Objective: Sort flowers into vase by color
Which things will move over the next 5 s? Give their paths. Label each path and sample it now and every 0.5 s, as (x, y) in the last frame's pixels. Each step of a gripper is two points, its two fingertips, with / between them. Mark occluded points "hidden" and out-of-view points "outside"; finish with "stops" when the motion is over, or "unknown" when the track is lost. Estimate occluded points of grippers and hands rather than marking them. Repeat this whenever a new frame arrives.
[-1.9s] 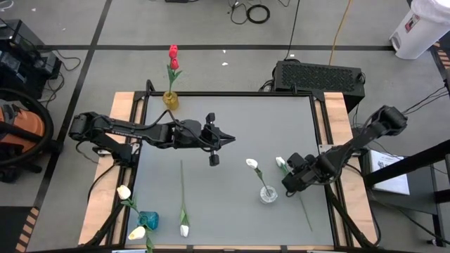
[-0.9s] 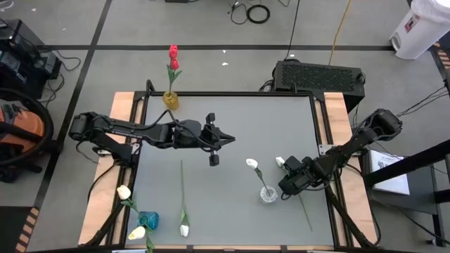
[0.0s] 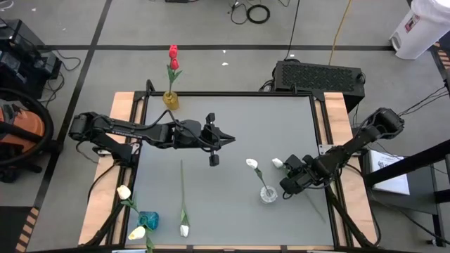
white tulip with green stem: (297, 188) (292, 172) (287, 157) (285, 153) (287, 158) (286, 165) (280, 171) (275, 177) (270, 182) (266, 186) (264, 186)
robot's right gripper: (288, 175)/(288, 175) (284, 162)/(284, 162) (282, 148)/(282, 148) (283, 143)/(283, 143) (281, 152)/(281, 152) (282, 164)/(282, 164) (276, 167)/(276, 167) (273, 174)/(273, 174) (267, 180)/(267, 180) (261, 185)/(261, 185) (261, 187)/(260, 185)

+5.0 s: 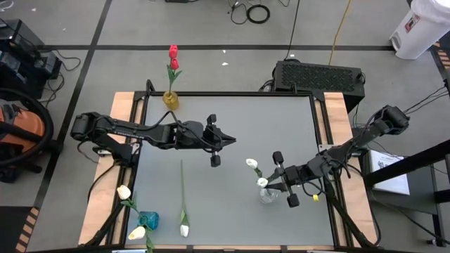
white tulip with green stem: (264, 186) (259, 186) (255, 185) (250, 185) stops
robot's left gripper: (235, 139)/(235, 140) (235, 139)/(235, 141) (231, 136)/(231, 137) (215, 134)/(215, 136) (193, 137)/(193, 147) (192, 148)/(188, 158) (191, 171)/(185, 180) (189, 185)/(181, 193) (192, 194)/(184, 202) (192, 195)/(184, 202) (189, 190)/(181, 197)
robot's right gripper: (261, 187)/(260, 185) (264, 189)/(261, 179) (278, 185)/(273, 174) (284, 182)/(279, 171) stops

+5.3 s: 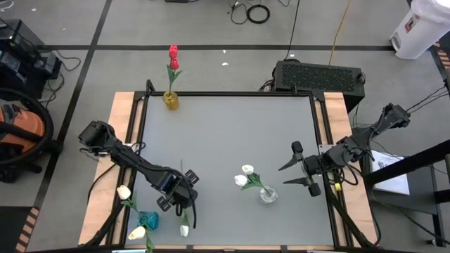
robot's left gripper: (188, 190)/(180, 197) (189, 192)/(182, 199) (187, 192)/(180, 199) (190, 194)/(183, 200) (188, 194)/(181, 201) (190, 197)/(182, 204) (191, 198)/(184, 205) (189, 199)/(185, 204) (190, 201)/(187, 205) (191, 197)/(187, 201) (192, 198)/(187, 202)

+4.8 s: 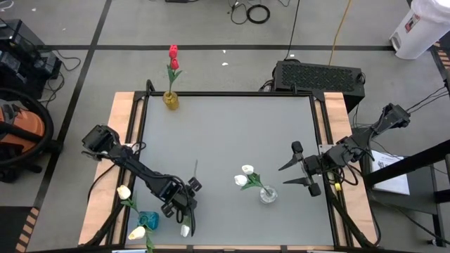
white tulip with green stem: (189, 201) (188, 201) (188, 201) (188, 200) (190, 197) (190, 183) (191, 162) (196, 133) (205, 108) (229, 106) (243, 104)
robot's left gripper: (192, 198)/(187, 202) (192, 198)/(187, 202) (192, 197)/(187, 201) (190, 198)/(189, 198) (190, 196)/(190, 196) (189, 183)/(189, 183) (190, 160)/(190, 160) (192, 129)/(192, 129) (208, 107)/(208, 107) (228, 106)/(228, 106) (239, 107)/(239, 107)

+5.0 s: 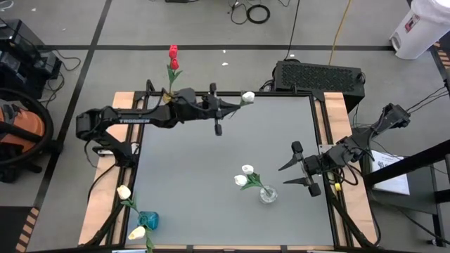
white tulip with green stem: (243, 104) (243, 105) (244, 108) (244, 109) (244, 110) (244, 110) (244, 110) (244, 110) (244, 110) (244, 111) (256, 107)
robot's left gripper: (239, 107)/(239, 107) (240, 108)/(240, 108) (240, 111)/(240, 111) (241, 114)/(241, 114) (241, 114)/(241, 114) (241, 114)/(241, 114) (241, 114)/(241, 114) (241, 115)/(241, 115) (241, 115)/(241, 115) (241, 114)/(241, 116) (240, 113)/(240, 119)
robot's right gripper: (284, 183)/(279, 171) (284, 183)/(279, 171) (280, 172)/(278, 160) (276, 139)/(280, 129) (273, 128)/(277, 118) (262, 122)/(265, 112) (244, 120)/(247, 109) (238, 117)/(241, 107) (240, 111)/(240, 110) (240, 111)/(240, 111) (249, 107)/(249, 107)

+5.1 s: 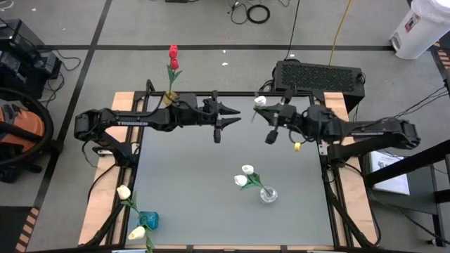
white tulip with green stem: (258, 106) (286, 110) (301, 120) (297, 133) (295, 142) (290, 148) (290, 160) (290, 171) (285, 176) (279, 180) (275, 181)
robot's left gripper: (239, 112)/(240, 118) (224, 106)/(225, 112) (210, 104)/(212, 109) (197, 114)/(198, 119) (190, 125)/(190, 130) (190, 129)/(191, 134) stops
robot's right gripper: (254, 107)/(254, 107) (282, 110)/(282, 110) (299, 120)/(299, 120) (292, 134)/(292, 134) (291, 142)/(291, 142) (286, 146)/(286, 146) (282, 162)/(282, 162) (287, 171)/(286, 171) (279, 177)/(279, 177) (276, 180)/(276, 180) (272, 181)/(272, 181)

